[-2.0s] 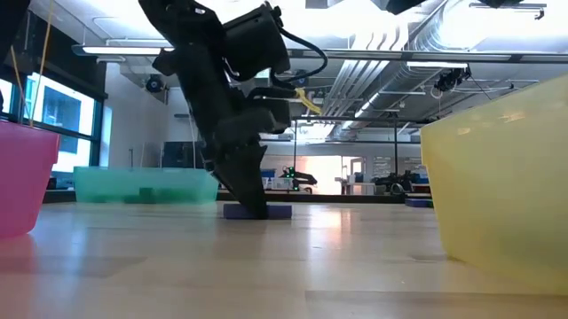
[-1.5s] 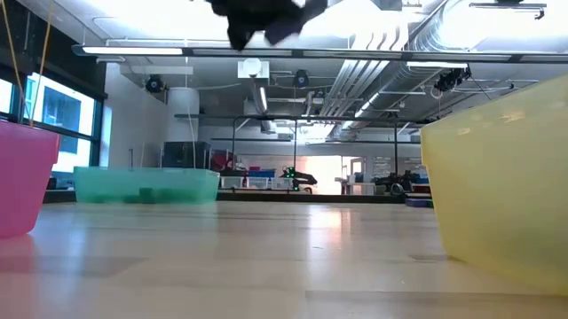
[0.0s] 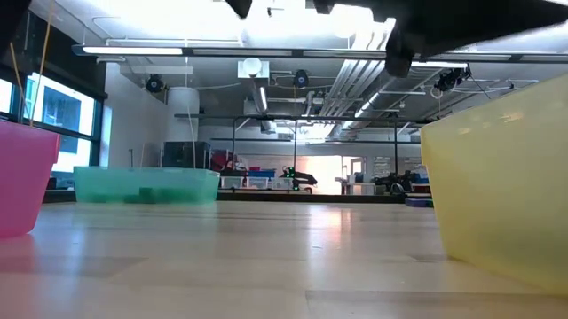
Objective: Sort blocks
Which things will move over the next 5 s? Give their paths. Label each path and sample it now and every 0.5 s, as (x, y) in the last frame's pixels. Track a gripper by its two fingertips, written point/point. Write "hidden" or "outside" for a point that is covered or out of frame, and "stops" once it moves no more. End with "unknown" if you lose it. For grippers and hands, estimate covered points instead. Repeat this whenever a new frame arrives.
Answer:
purple block: (418, 203) (418, 203) (418, 203) (418, 203) (418, 203) (418, 203) (407, 203) (382, 205) (353, 210) (328, 214) (422, 219)
robot's left gripper: outside outside (216, 12)/outside outside (223, 13)/outside (226, 23)/(231, 5) (226, 23)/(231, 5) (230, 25)/(234, 7) (236, 47)/(238, 27) (240, 23)/outside (240, 19)/outside
robot's right gripper: outside outside (371, 87)/(371, 87) (429, 185)/(429, 185) (427, 179)/(427, 179) (418, 197)/(418, 197) (412, 199)/(412, 199) (390, 207)/(390, 207) (388, 207)/(388, 207) (319, 226)/(319, 226) (475, 230)/(475, 230)

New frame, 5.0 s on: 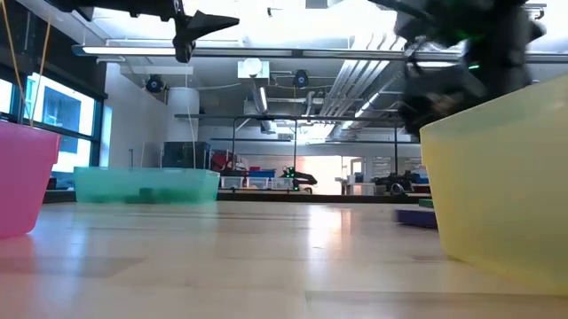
robot's left gripper: (240, 19)/outside (240, 22)/outside (240, 21)/outside (240, 21)/outside outside outside outside (237, 9)/outside (230, 41)/(235, 25) (226, 47)/(233, 31) (226, 48)/(232, 32)
robot's right gripper: (475, 230)/(475, 230) (481, 164)/(481, 164) (488, 196)/(493, 200) (502, 239)/(507, 233) (500, 156)/(500, 157) outside outside (459, 168)/(486, 170) (436, 185)/(457, 187) (424, 201)/(444, 203) (421, 210)/(440, 211)

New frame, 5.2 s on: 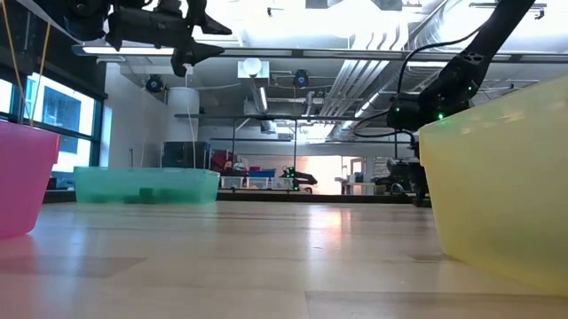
green block: (430, 204) hidden (327, 66) (287, 28) (260, 4) (241, 17) (197, 77) (160, 131) (155, 139) stops
robot's left gripper: (226, 49)/(232, 33) (226, 38)/(231, 21) (246, 50)/(243, 44) (263, 24)/(256, 29) outside outside (208, 78)/(208, 78) (153, 134)/(155, 134) (150, 139)/(152, 139) stops
robot's right gripper: (426, 211)/(439, 211) (425, 172)/(428, 173) (331, 71)/(331, 76) (281, 29)/(282, 35) outside outside/(254, 1) outside outside/(306, 17) outside/(309, 19) outside/(311, 21) outside/(314, 23)

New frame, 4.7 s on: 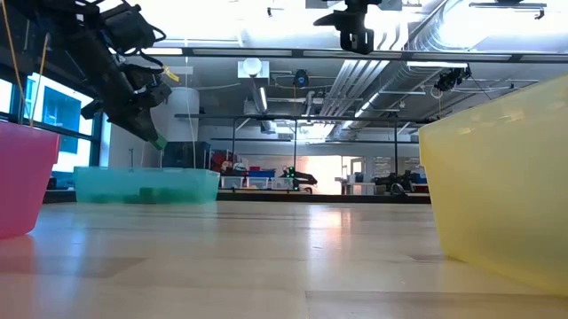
green block: (156, 139) (156, 139) (156, 139) (156, 139) (156, 139) (160, 154) (167, 178) (172, 193) stops
robot's left gripper: (151, 139)/(153, 139) (151, 139)/(153, 139) (150, 139)/(154, 139) (150, 139)/(154, 139) (150, 139)/(154, 139) (150, 139)/(154, 139) (149, 139)/(155, 139) (146, 140)/(158, 138) (171, 130)/(181, 125) (218, 41)/(218, 39) (203, 6)/(203, 6)
robot's right gripper: outside/(313, 23) outside/(314, 23) outside/(313, 23) outside/(313, 23) outside/(313, 23) outside/(313, 23) outside/(313, 23) outside/(313, 23) outside/(313, 22) outside outside

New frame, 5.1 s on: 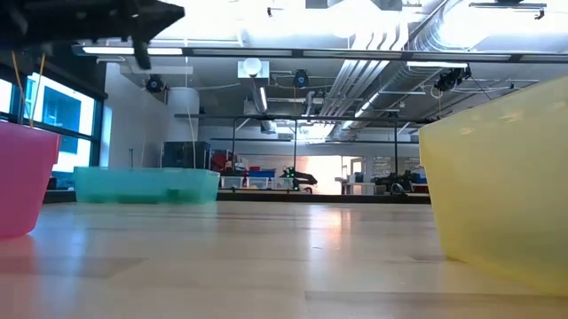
robot's left gripper: (192, 11)/(192, 11) (176, 26)/(176, 26) (174, 39)/(174, 39) (176, 52)/(176, 52) (176, 52)/(176, 52) (176, 53)/(176, 53) (176, 54)/(176, 54) (176, 54)/(176, 54) (176, 54)/(176, 54) (142, 69)/(142, 69) (142, 77)/(142, 77)
robot's right gripper: outside outside outside outside outside (442, 83)/(442, 83) stops

